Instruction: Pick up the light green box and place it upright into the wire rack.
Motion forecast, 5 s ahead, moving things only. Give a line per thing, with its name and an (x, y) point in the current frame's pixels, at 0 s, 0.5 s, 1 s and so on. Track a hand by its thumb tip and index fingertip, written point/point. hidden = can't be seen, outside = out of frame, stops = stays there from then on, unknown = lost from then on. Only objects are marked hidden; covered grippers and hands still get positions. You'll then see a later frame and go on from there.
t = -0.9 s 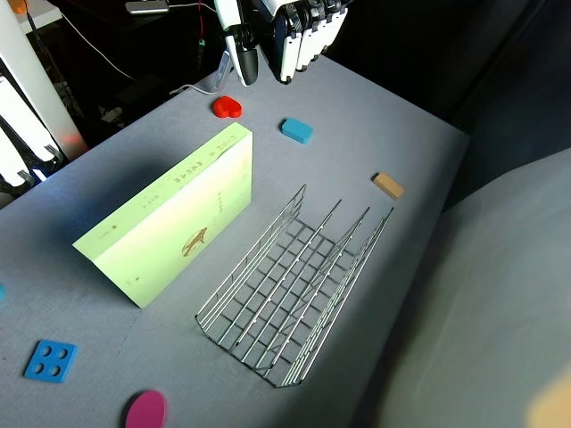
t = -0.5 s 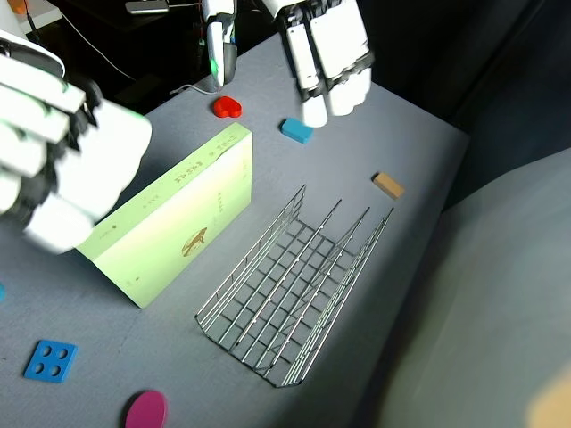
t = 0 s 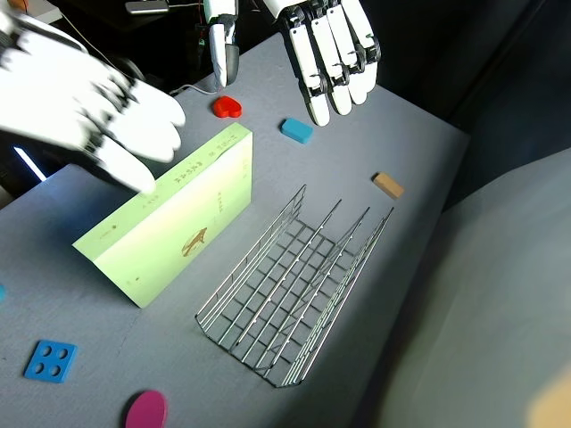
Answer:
light green box: (171, 214) (171, 214) (171, 214) (171, 214) (171, 214) (172, 214) (159, 216) (151, 209) (165, 206) (207, 217) (252, 216)
left robot hand: (103, 125)/(183, 118) (120, 138)/(219, 122) (137, 158)/(245, 162) (150, 174)/(253, 192) (162, 183)/(251, 202) (168, 186)/(227, 200) (155, 184)/(208, 200) (144, 170)/(204, 187) (159, 155)/(232, 171) (194, 164)/(278, 178) (220, 171)/(308, 182)
right robot hand: (223, 86)/(322, 124) (252, 77)/(344, 107) (263, 77)/(354, 105) (273, 77)/(363, 101) (277, 77)/(366, 100) (277, 77)/(366, 101) (277, 77)/(366, 101) (279, 76)/(366, 100) stops

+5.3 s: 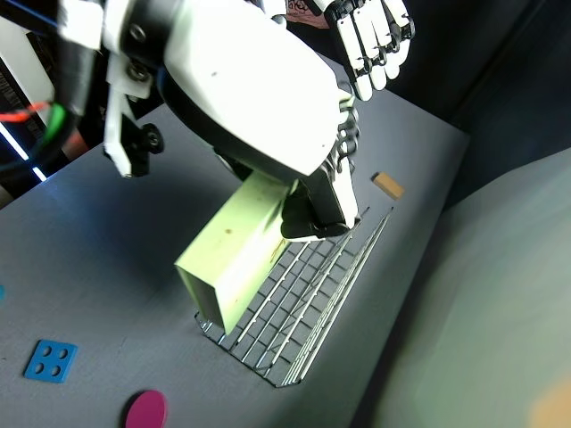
light green box: (268, 216) (273, 225) (277, 234) (278, 242) (279, 249) (279, 251) (276, 253) (273, 256) (268, 253) stops
left robot hand: (235, 171)/(314, 187) (246, 188)/(317, 201) (255, 203)/(318, 214) (258, 216)/(317, 224) (262, 227)/(317, 235) (262, 229)/(317, 237) (257, 228)/(326, 237) (251, 227)/(337, 236) (236, 214)/(358, 219) (168, 206)/(270, 217) (99, 198)/(181, 214)
right robot hand: (282, 76)/(365, 99) (282, 76)/(365, 99) (282, 77)/(365, 99) (282, 76)/(365, 99) (282, 76)/(365, 99) (282, 76)/(365, 99) (282, 76)/(365, 99) (281, 76)/(365, 99) (280, 75)/(367, 99) (279, 75)/(345, 88) (279, 75)/(323, 78)

